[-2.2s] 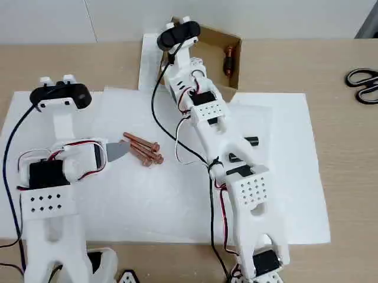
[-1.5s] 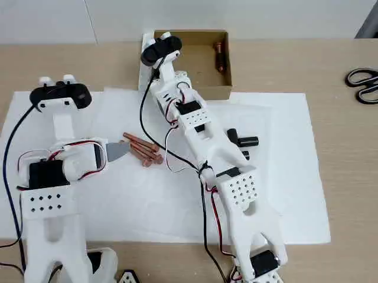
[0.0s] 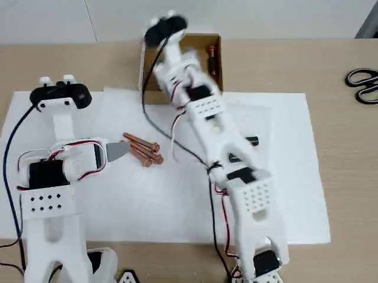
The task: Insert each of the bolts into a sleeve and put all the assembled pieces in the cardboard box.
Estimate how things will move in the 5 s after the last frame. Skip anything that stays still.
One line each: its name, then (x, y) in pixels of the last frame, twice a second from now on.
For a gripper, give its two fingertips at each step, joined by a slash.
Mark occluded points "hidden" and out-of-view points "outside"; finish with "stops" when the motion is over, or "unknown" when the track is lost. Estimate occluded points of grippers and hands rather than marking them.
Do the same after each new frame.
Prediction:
black sleeve: hidden hidden hidden (233, 138) (233, 138) (233, 138) (234, 136) (236, 125) stops
left gripper: (99, 144)/(131, 146) (104, 145)/(138, 147) (109, 146)/(146, 148) (114, 147)/(152, 150) (115, 148)/(153, 152) (116, 151)/(153, 156) (120, 155)/(154, 161) (127, 135)/(156, 149) (128, 129)/(144, 149) (130, 123)/(132, 150) (140, 129)/(138, 155)
right gripper: (165, 72)/(183, 66) (188, 88)/(207, 83) (211, 103)/(232, 101) (229, 118)/(250, 117) (225, 131)/(246, 129) (225, 137)/(242, 136) (228, 133)/(238, 132) (230, 120)/(240, 119) stops

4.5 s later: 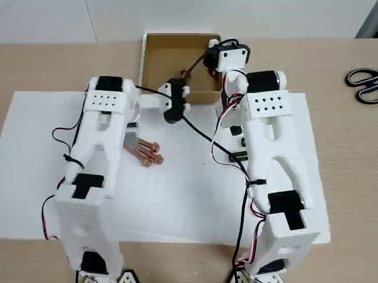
copper bolt: (142, 141) (142, 141) (144, 139) hidden hidden (157, 123) (157, 123) (157, 124) (157, 126) hidden (134, 80)
copper bolt: (146, 152) (146, 152) (149, 150) (153, 144) stops
left gripper: (130, 123)/(132, 150) (140, 129)/(138, 155) (147, 133)/(143, 155) (156, 127)/(155, 145) (161, 122)/(166, 140) (150, 111)/(157, 123) (153, 115)/(155, 129) (158, 119)/(157, 133) (161, 119)/(162, 126) (152, 96)/(157, 102) (130, 77)/(138, 81)
right gripper: (229, 122)/(240, 121) (229, 122)/(240, 121) (229, 122)/(240, 121) (230, 122)/(241, 121) (230, 122)/(241, 121) (230, 123)/(241, 121) (230, 123)/(240, 121) (230, 123)/(240, 121) (230, 123)/(240, 121) (234, 119)/(244, 118) (250, 112)/(262, 110)

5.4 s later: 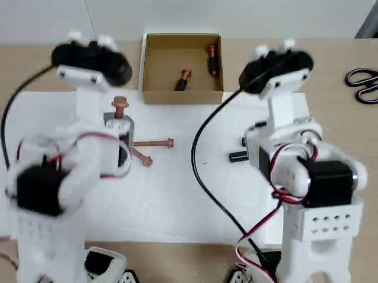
copper bolt: (120, 118) (145, 123) (155, 119) (169, 124) (182, 129) (192, 132) (194, 134) (194, 140) (194, 139) (195, 141) (195, 153)
black sleeve: (261, 131) (237, 150) (221, 156) (214, 158) (206, 161) (202, 163) stops
left gripper: (114, 114)/(126, 116) (139, 116)/(151, 117) (149, 110)/(162, 110) (162, 115)/(175, 115) (176, 119)/(189, 120) (185, 123)/(198, 124) (187, 124)/(200, 126) (187, 130)/(200, 131) (187, 130)/(200, 131) (188, 131)/(201, 133) (188, 145)/(200, 147)
right gripper: (253, 133)/(268, 130) (229, 150)/(244, 147) (214, 153)/(228, 150) (207, 157)/(220, 152) (199, 161)/(212, 154) (195, 164)/(207, 156) stops

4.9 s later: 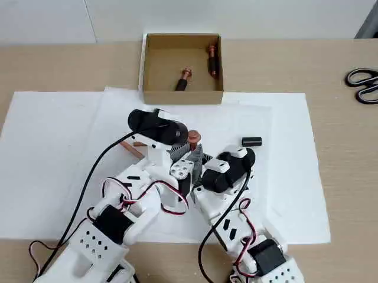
copper bolt with black sleeve: (182, 82) (182, 82) (182, 82) hidden hidden hidden hidden (190, 84) stops
copper bolt: (195, 152) (196, 158) (198, 165) hidden hidden hidden hidden (173, 68) (179, 70) (187, 72) (188, 73)
black sleeve: (201, 164) (201, 165) (200, 165) (191, 126) (182, 86) (173, 47) (169, 59) (172, 67) (179, 70) (186, 72) (188, 73)
left gripper: (188, 144)/(200, 145) (188, 151)/(201, 153) (173, 149)/(201, 157) (145, 156)/(166, 161) (116, 163)/(130, 166) (87, 170)/(94, 170) stops
right gripper: (195, 164)/(207, 156) (196, 164)/(208, 156) (196, 164)/(208, 156) (186, 125)/(198, 119) (177, 86)/(189, 81) (168, 48)/(179, 43) (164, 62)/(176, 57) (167, 42)/(187, 36) (202, 48)/(225, 44) (244, 62)/(268, 60) (241, 116)/(264, 115)

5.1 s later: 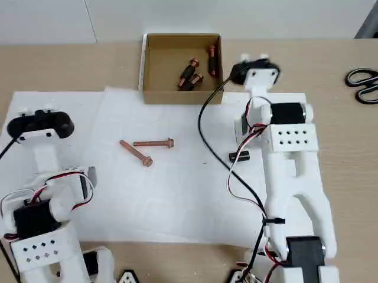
copper bolt: (154, 143) (154, 143) (154, 143) (154, 143) (154, 143) (154, 143) hidden hidden hidden hidden (111, 60)
left gripper: (86, 167)/(93, 167) (86, 167)/(93, 167) (86, 167)/(93, 167) (86, 167)/(93, 167) (91, 164)/(99, 166) (113, 150)/(125, 163) (132, 144)/(139, 156) (150, 139)/(153, 149) (163, 129)/(164, 137) (159, 100)/(164, 107) (123, 66)/(133, 69)
right gripper: (239, 129)/(261, 128) (243, 160)/(245, 140) (241, 162)/(242, 146) (240, 157)/(242, 145) (238, 142)/(246, 134) (236, 141)/(245, 135) (237, 144)/(247, 138) (238, 148)/(248, 142) (239, 150)/(250, 145) (239, 150)/(249, 145) (228, 148)/(239, 142)

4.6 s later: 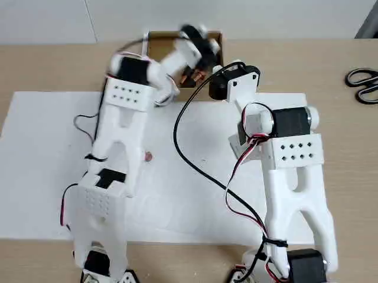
copper bolt: hidden (111, 60) (119, 101) (130, 123) (142, 125) (158, 122) (176, 127) (184, 132) (182, 133) (178, 131) (181, 139)
black sleeve: hidden hidden (190, 127) (188, 133) (185, 142) (187, 152) (190, 157) stops
left gripper: (158, 94)/(164, 101) (114, 59)/(126, 61) (109, 88)/(124, 89) (119, 108)/(133, 108) (131, 110)/(144, 108) (146, 107)/(160, 104) (164, 112)/(179, 109) (172, 116)/(186, 114) (170, 117)/(184, 115) (166, 116)/(180, 114) (169, 124)/(183, 123)
right gripper: (239, 150)/(249, 145) (225, 147)/(236, 142) (196, 139)/(210, 133) (182, 140)/(196, 134) (179, 147)/(192, 141) (181, 157)/(194, 150) (183, 162)/(196, 155) stops

